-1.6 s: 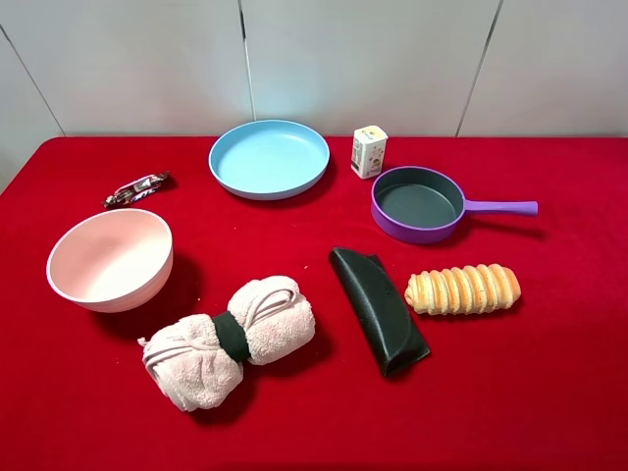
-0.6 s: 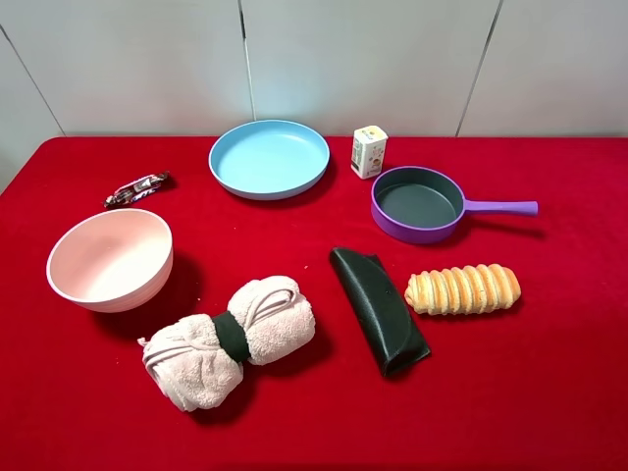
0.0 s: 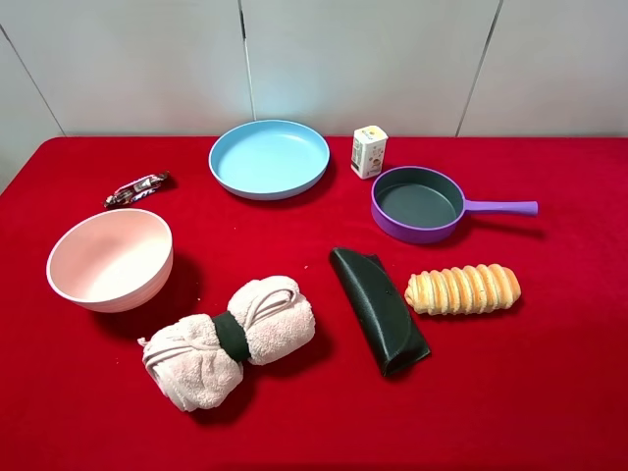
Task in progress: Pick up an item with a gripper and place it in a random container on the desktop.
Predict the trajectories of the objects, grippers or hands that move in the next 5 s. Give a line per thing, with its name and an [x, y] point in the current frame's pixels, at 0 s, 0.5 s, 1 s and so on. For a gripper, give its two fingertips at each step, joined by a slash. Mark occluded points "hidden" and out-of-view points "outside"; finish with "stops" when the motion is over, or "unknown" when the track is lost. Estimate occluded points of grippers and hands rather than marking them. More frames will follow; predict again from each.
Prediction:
black robot gripper: outside outside outside outside [561, 268]/[615, 160] [473, 274]/[505, 165] [391, 300]/[406, 186] [329, 312]/[335, 195] [280, 312]/[286, 207] [265, 318]/[264, 226] [264, 329]/[261, 248]

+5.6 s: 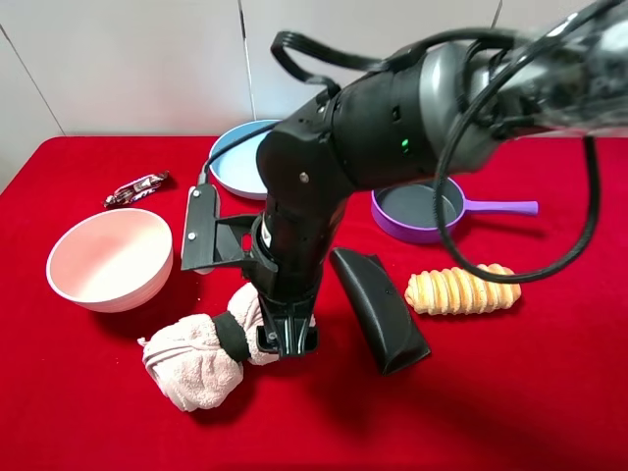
rolled pink towel with black band: [228, 342] [226, 342] [223, 342] [220, 344] [218, 342] [194, 319] [182, 254] [216, 174] [243, 118] [250, 103] [253, 121]
black robot gripper: [264, 345]/[261, 275] [259, 361]/[256, 295] [258, 365]/[255, 304] [259, 352]/[256, 320] [258, 346]/[256, 322] [241, 327]/[241, 303] [234, 259]/[235, 239] [261, 189]/[263, 169] [281, 143]/[284, 124] [280, 137]/[283, 119] [280, 155]/[283, 136]

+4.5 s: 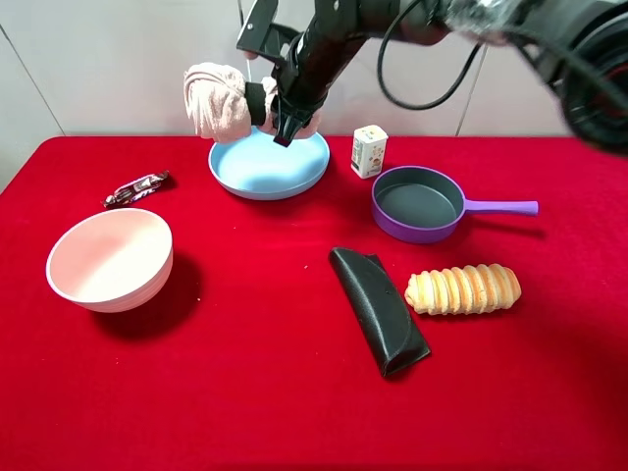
rolled pink towel with black band: [250, 103] [253, 121] [255, 130] [256, 142] [258, 152] stops
black robot gripper: [280, 137]/[283, 119] [280, 156]/[283, 137] [281, 164]/[284, 146] [279, 168]/[290, 144] [277, 164]/[300, 135] [277, 155]/[312, 121] [282, 145]/[330, 104] [310, 149]/[372, 112] [377, 175]/[452, 138] [496, 210]/[585, 175] outside

